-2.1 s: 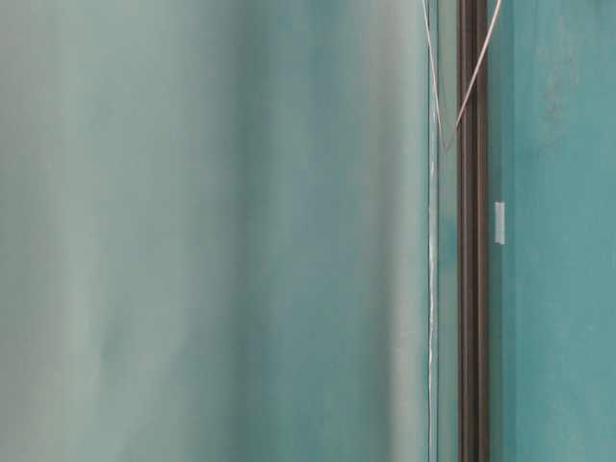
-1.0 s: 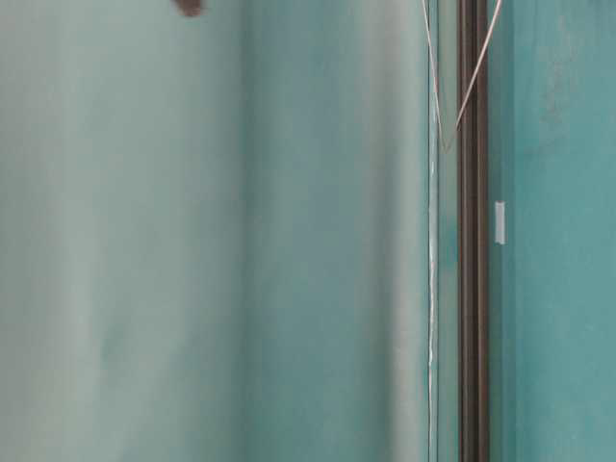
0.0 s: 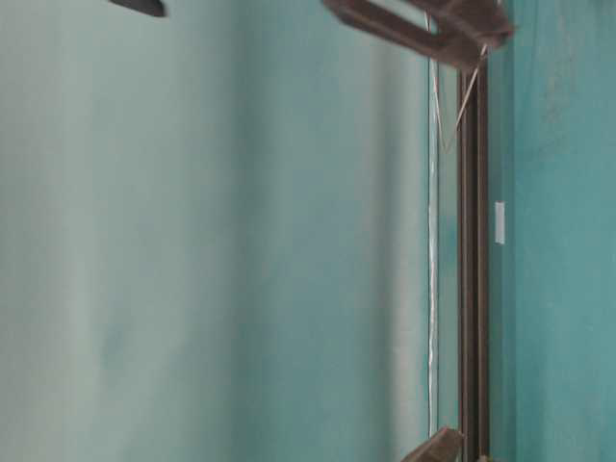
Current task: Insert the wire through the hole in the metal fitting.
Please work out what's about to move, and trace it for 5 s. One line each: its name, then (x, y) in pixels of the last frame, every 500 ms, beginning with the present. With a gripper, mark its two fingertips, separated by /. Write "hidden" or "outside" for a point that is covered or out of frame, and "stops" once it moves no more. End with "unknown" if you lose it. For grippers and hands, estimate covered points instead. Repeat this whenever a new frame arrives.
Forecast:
white wire: hidden hidden hidden hidden hidden (585, 101) (525, 73) (520, 47) (583, 48) hidden hidden
right gripper: (475, 66)/(509, 36) (536, 48)/(557, 25) (596, 30)/(605, 14) (605, 32)/(614, 19) (602, 41)/(612, 29) (577, 43)/(590, 31) outside outside outside outside outside
left gripper: (454, 431)/(484, 457) (456, 431)/(486, 457) (458, 430)/(488, 457) (459, 430)/(490, 457) (460, 430)/(492, 457) (459, 430)/(490, 457) outside outside outside (511, 459)/(541, 460) (511, 460)/(541, 460)

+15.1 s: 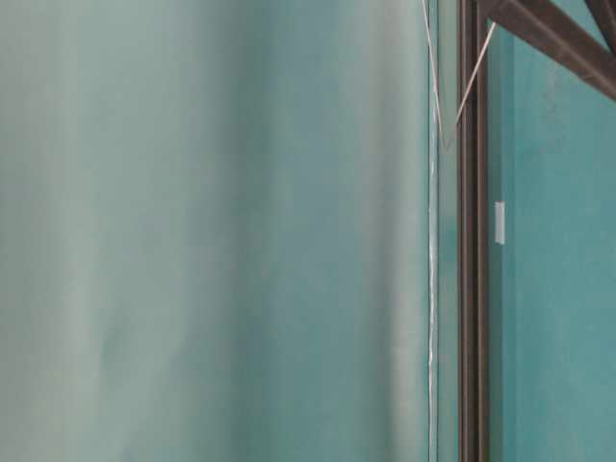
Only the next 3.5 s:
right gripper: outside outside outside (483, 51)/(551, 12) (388, 29)/(457, 1) (415, 37)/(480, 6) (441, 45)/(502, 11) (456, 50)/(516, 14)

